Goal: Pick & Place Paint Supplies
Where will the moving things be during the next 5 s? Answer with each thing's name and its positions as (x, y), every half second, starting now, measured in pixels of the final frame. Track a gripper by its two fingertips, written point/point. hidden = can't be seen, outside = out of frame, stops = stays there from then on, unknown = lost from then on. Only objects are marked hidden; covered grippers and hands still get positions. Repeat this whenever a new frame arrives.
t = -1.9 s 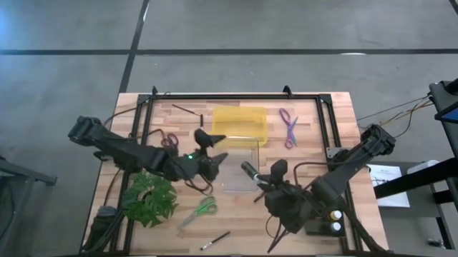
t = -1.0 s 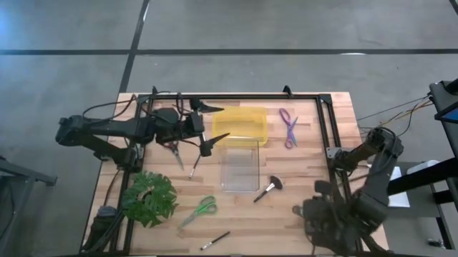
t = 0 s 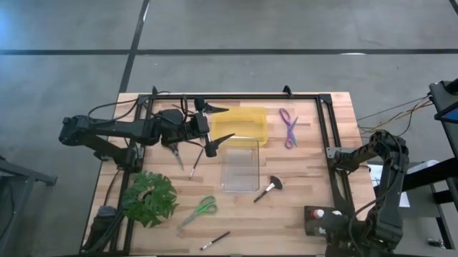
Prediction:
robot's left gripper: (229, 109)/(235, 133) (231, 111)/(236, 135) (231, 111)/(236, 135) (231, 111)/(236, 135) (231, 111)/(236, 135) (231, 112)/(236, 135) (224, 113)/(228, 135) (216, 120)/(218, 141) (187, 113)/(196, 128) (190, 125)/(197, 131) (193, 132)/(200, 137)
robot's right gripper: (322, 233)/(324, 228) (321, 230)/(322, 225) (319, 228)/(321, 223) (319, 228)/(320, 224) (319, 229)/(320, 225) (318, 231)/(321, 221) (312, 218)/(313, 206) (309, 197)/(311, 185) (304, 181)/(307, 169) stops

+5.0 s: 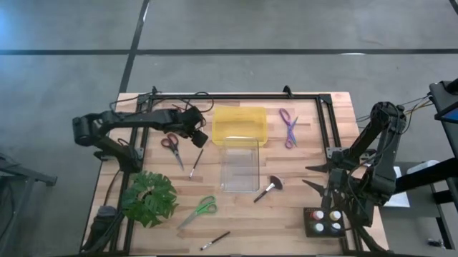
thick black paintbrush: (202, 128) hidden hidden hidden hidden hidden (205, 114) (227, 136) (240, 167) stops
robot's left gripper: (193, 132)/(200, 137) (195, 136)/(201, 141) (197, 135)/(204, 139) (197, 136)/(204, 140) (200, 137)/(201, 138) (191, 130)/(191, 131) (197, 118)/(197, 118) (214, 140)/(213, 140) (230, 161)/(229, 162) (233, 155)/(233, 155) (234, 144)/(230, 147)

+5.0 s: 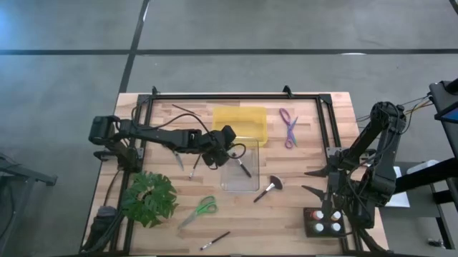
robot's left gripper: (234, 144)/(230, 147) (215, 116)/(215, 122) (201, 138)/(205, 144) (187, 162)/(192, 167) (185, 170)/(190, 173) (185, 173)/(190, 176) (186, 174)/(191, 176) (184, 179)/(186, 181) (188, 176)/(191, 178) stops

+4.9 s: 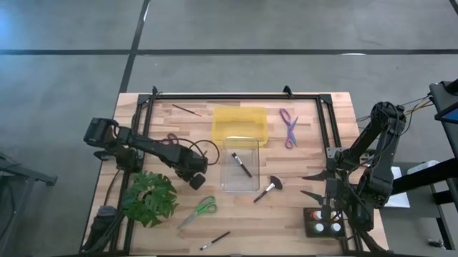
slim paintbrush with silver ferrule: (198, 164) (203, 158) (231, 158) (245, 160) (248, 165) (248, 169) (234, 167) (227, 167) stops
robot's left gripper: (188, 177)/(188, 177) (192, 172)/(192, 172) (223, 166)/(223, 166) (233, 174)/(233, 174) (232, 171)/(233, 173) (227, 172)/(228, 174) (224, 177)/(224, 180) (218, 154)/(219, 157) (213, 170)/(213, 172) stops

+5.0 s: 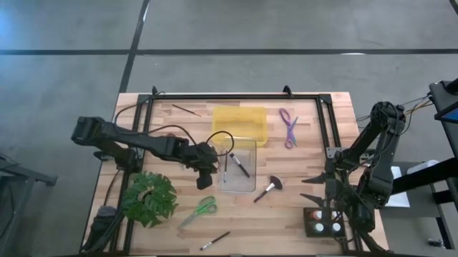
robot's left gripper: (216, 170)/(217, 172) (215, 170)/(215, 173) (217, 155)/(218, 157) (221, 147)/(222, 149) (215, 139)/(216, 142) (199, 123)/(199, 125) (201, 112)/(201, 114) (200, 111)/(199, 115) (200, 114)/(199, 118) stops

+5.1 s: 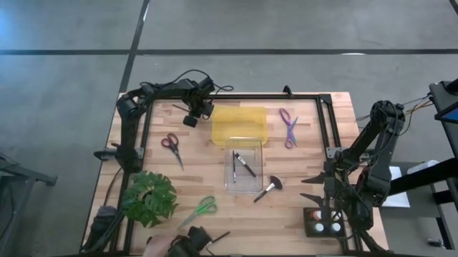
thin fine-tipped paintbrush: (187, 111) hidden hidden hidden (243, 161) (250, 167) (253, 167) stops
robot's left gripper: (200, 117)/(199, 119) (199, 118)/(199, 118) (207, 119)/(207, 119) (234, 148)/(234, 148) (244, 174)/(244, 174) (249, 163)/(246, 166) (236, 160)/(232, 165) (217, 175)/(213, 179) (214, 178)/(209, 183) stops
robot's right gripper: (300, 193)/(301, 182) (300, 194)/(301, 183) (300, 194)/(301, 183) (300, 196)/(301, 184) (301, 197)/(301, 186) (301, 198)/(301, 187) (296, 195)/(297, 183) (284, 184)/(284, 174) (279, 189)/(278, 180) (278, 191)/(278, 189) (284, 200)/(284, 200)

